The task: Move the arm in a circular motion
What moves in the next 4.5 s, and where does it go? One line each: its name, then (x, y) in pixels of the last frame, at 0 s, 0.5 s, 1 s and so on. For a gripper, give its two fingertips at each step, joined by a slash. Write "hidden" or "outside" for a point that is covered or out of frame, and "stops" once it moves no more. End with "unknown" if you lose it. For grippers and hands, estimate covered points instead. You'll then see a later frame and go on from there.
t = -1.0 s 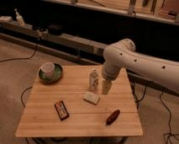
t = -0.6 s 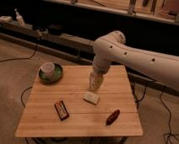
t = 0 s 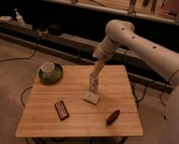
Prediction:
robot's right gripper: (96, 60)/(97, 77) (114, 59)/(112, 73) (133, 70)/(129, 85) (130, 86)/(127, 105) (112, 90)/(112, 113) (91, 83)/(94, 105) (103, 68)/(105, 85) (125, 69)/(124, 86) (138, 82)/(137, 101) (125, 96)/(128, 121)

